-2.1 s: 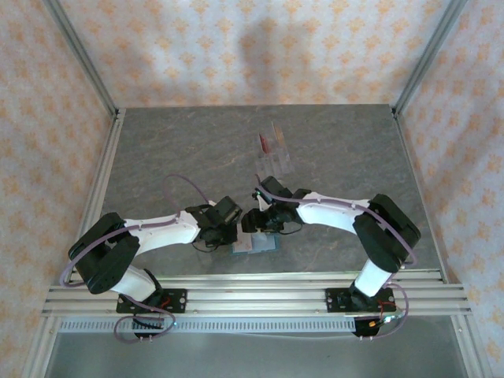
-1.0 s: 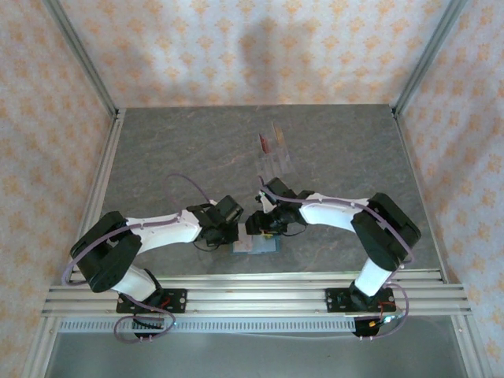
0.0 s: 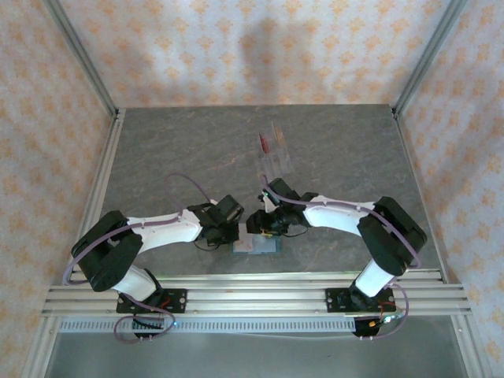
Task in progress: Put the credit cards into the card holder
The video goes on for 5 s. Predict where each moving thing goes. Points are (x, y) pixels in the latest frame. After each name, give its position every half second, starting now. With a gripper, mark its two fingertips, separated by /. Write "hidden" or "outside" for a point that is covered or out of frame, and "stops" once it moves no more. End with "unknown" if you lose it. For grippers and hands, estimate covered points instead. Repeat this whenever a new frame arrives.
pale pink credit card: (244, 237) (245, 237) (245, 236) (245, 237) (245, 237) (245, 237) (246, 237) (247, 237) (252, 233) stops
robot's left gripper: (231, 238)/(231, 238) (231, 238)/(231, 238) (232, 237)/(232, 237) (232, 237)/(232, 237) (232, 237)/(232, 237) (231, 238)/(231, 237) (232, 237)/(232, 237) (235, 236)/(235, 236) (240, 233)/(240, 233) stops
robot's right gripper: (249, 231)/(260, 232) (254, 235)/(266, 236) (254, 234)/(266, 234) (250, 230)/(262, 231) (240, 223)/(250, 227) (237, 223)/(246, 228) (243, 230)/(253, 233) (255, 233)/(266, 236) (261, 243)/(273, 244) (265, 234)/(277, 236) (256, 228)/(266, 230)

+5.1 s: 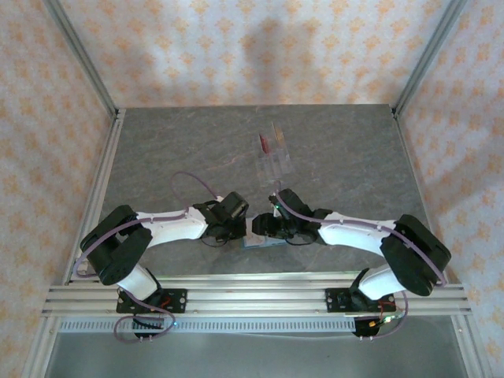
orange credit card: (277, 135) (277, 135) (277, 135) (277, 135) (277, 135) hidden hidden hidden hidden (258, 196) (256, 205)
robot's left gripper: (240, 233)/(240, 233) (240, 232)/(240, 232) (225, 238)/(230, 237) (219, 235)/(231, 233) (224, 235)/(235, 233) (227, 235)/(235, 234) stops
robot's right gripper: (254, 227)/(265, 229) (244, 228)/(254, 230) (237, 221)/(248, 224) (246, 204)/(258, 206) (271, 158)/(282, 160) (273, 137)/(281, 137) (271, 135)/(277, 134) (277, 132)/(277, 132) (279, 127)/(279, 127) (266, 185)/(266, 185) (263, 210)/(263, 210)

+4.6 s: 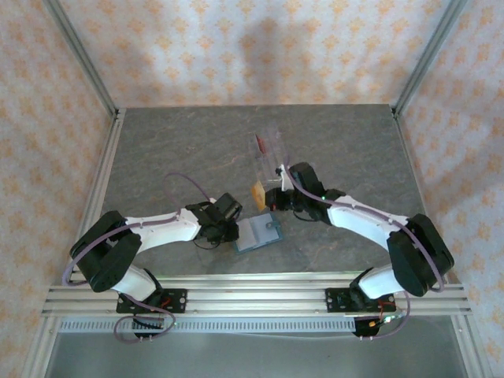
orange credit card: (258, 196) (256, 207) (253, 213) (252, 213) (253, 213) (253, 213) (251, 214) (253, 222) (253, 226) (252, 229) (251, 232)
robot's right gripper: (265, 198)/(265, 198) (263, 211)/(263, 211) (259, 215)/(259, 215) (258, 216)/(258, 216) (259, 216)/(259, 216) (259, 216)/(259, 216) (257, 216)/(257, 216) (260, 225)/(260, 225) (261, 230)/(261, 230) (257, 232)/(257, 232) (259, 235)/(259, 235)

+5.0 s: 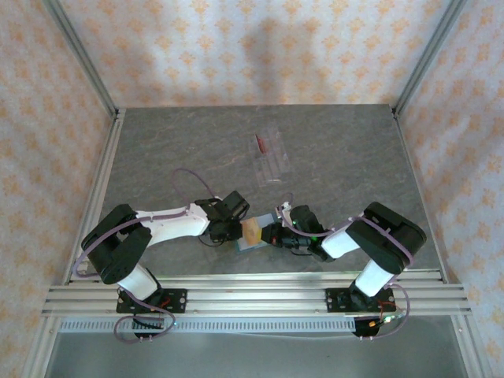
robot's right gripper: (259, 235)/(259, 235) (255, 238)/(255, 238) (253, 237)/(256, 238) (255, 237)/(261, 237) (258, 238)/(263, 238) (261, 235)/(261, 235) (260, 234)/(260, 234) (254, 234)/(254, 234) (266, 217)/(276, 216) (267, 229)/(282, 225) (270, 228)/(285, 224)

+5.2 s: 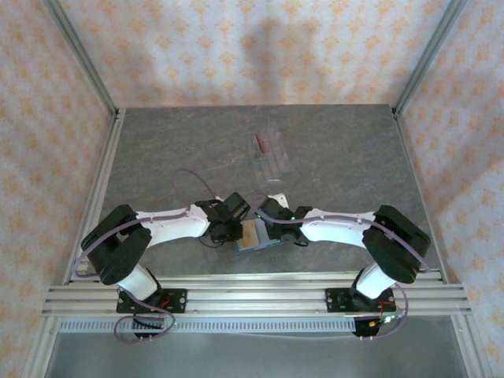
blue card holder: (258, 234) (258, 234) (250, 234) (246, 235) (247, 235) (247, 234) (247, 233) (248, 235) (246, 235) (268, 221) (271, 224)
robot's left gripper: (232, 235)/(235, 235) (232, 235)/(235, 235) (232, 235)/(235, 235) (219, 241)/(223, 240) (206, 240)/(211, 238) (206, 241)/(211, 240) (228, 228)/(232, 228) (229, 235)/(232, 235) (229, 236)/(233, 236) (219, 236)/(227, 235) (202, 236)/(213, 233)
robot's right gripper: (273, 226)/(285, 223) (275, 222)/(275, 222) (245, 220)/(245, 220) (234, 225)/(234, 225) (226, 234)/(230, 234) (224, 220)/(234, 220) (246, 227)/(256, 226) (251, 231)/(264, 230) (241, 233)/(251, 233) (267, 221)/(269, 221) (282, 218)/(283, 217)

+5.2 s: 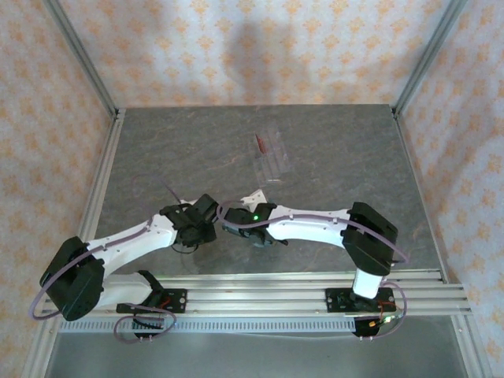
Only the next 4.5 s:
blue card holder: (264, 232) (269, 218) (267, 227) stops
robot's left gripper: (198, 237)/(209, 233) (195, 237)/(206, 233) (191, 237)/(203, 233) (218, 228)/(232, 227) (240, 231)/(253, 232) stops
robot's right gripper: (276, 215)/(278, 214) (286, 208)/(288, 207) (254, 230)/(265, 224) (280, 209)/(292, 208) (284, 212)/(290, 212) (285, 214)/(288, 214) (285, 214)/(288, 215) stops

